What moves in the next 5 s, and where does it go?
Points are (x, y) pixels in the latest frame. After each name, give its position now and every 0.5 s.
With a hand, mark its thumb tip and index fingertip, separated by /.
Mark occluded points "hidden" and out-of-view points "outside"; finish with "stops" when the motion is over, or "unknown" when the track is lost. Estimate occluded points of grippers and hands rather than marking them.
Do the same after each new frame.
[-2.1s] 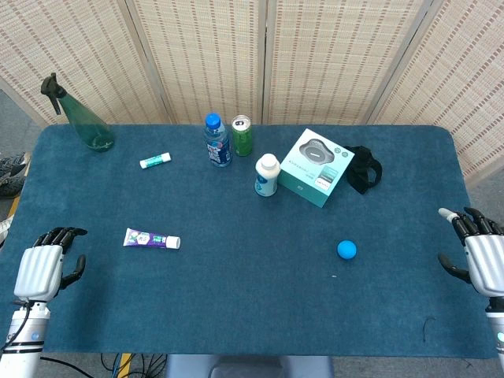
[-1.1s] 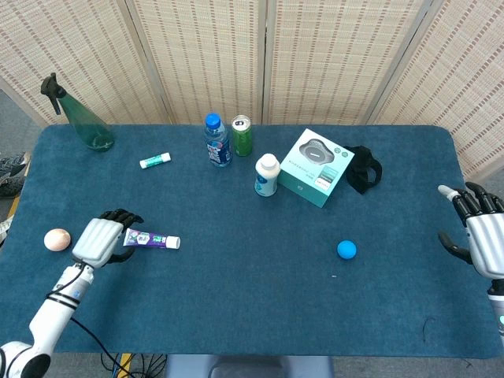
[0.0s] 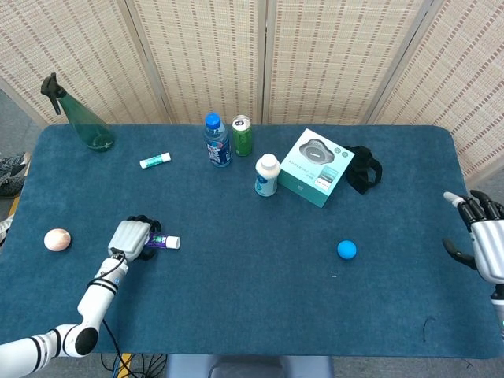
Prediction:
purple toothpaste tube: (151, 239) (152, 241) (152, 240) (157, 239) (178, 239) (205, 242) (220, 244) (223, 246) stops
left robot hand: (154, 250)/(160, 230) (156, 250)/(161, 232) (158, 249)/(160, 233) (163, 245)/(162, 231) (181, 245)/(181, 231) (207, 247)/(208, 232) (222, 248)/(222, 233) (225, 249)/(226, 235) stops
right robot hand: (444, 241)/(445, 195) (447, 242)/(448, 196) (447, 243)/(450, 197) (433, 237)/(432, 192) (384, 239)/(373, 201) (315, 247)/(292, 220) (280, 247)/(254, 227) (263, 246)/(240, 229) (254, 245)/(231, 228) (251, 243)/(230, 229) (249, 243)/(229, 230)

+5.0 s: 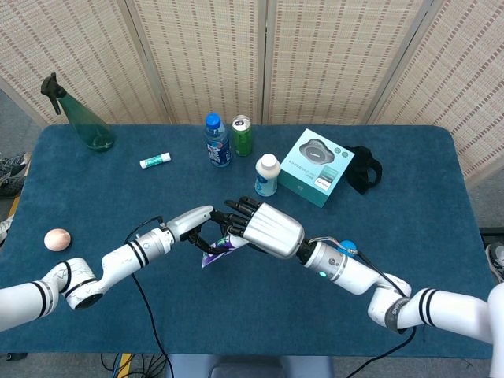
purple toothpaste tube: (224, 246) (222, 250) (222, 251) (224, 248) (223, 243) (218, 235) (214, 235) (214, 232) (214, 233) (201, 243) (190, 240)
left robot hand: (227, 250)/(226, 235) (227, 250)/(225, 235) (228, 251)/(226, 233) (228, 248)/(227, 230) (225, 244)/(225, 226) (221, 236)/(219, 221) (220, 234)/(217, 220) (218, 232)/(216, 217) (217, 233)/(214, 220) (205, 246)/(204, 233) (190, 244)/(196, 231)
right robot hand: (249, 243)/(229, 230) (247, 243)/(228, 229) (246, 240)/(227, 226) (245, 237)/(227, 223) (246, 234)/(229, 219) (248, 231)/(233, 216) (252, 228)/(237, 213) (257, 228)/(244, 213) (259, 230)/(246, 215) (302, 213)/(290, 195) (332, 208)/(314, 183)

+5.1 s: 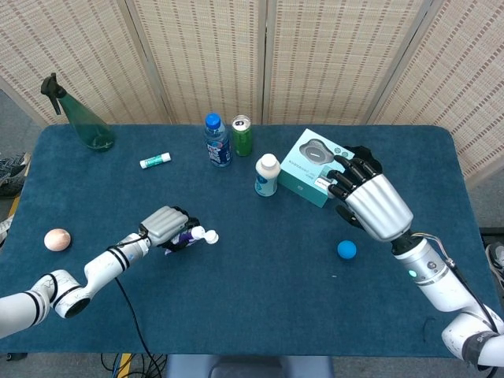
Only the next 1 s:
purple toothpaste tube: (187, 239) (201, 240) (201, 240)
left robot hand: (187, 243)/(194, 229) (172, 229)/(185, 206) (118, 227)/(124, 201)
right robot hand: (338, 208)/(317, 181) (368, 206)/(360, 187) (411, 220)/(406, 183)

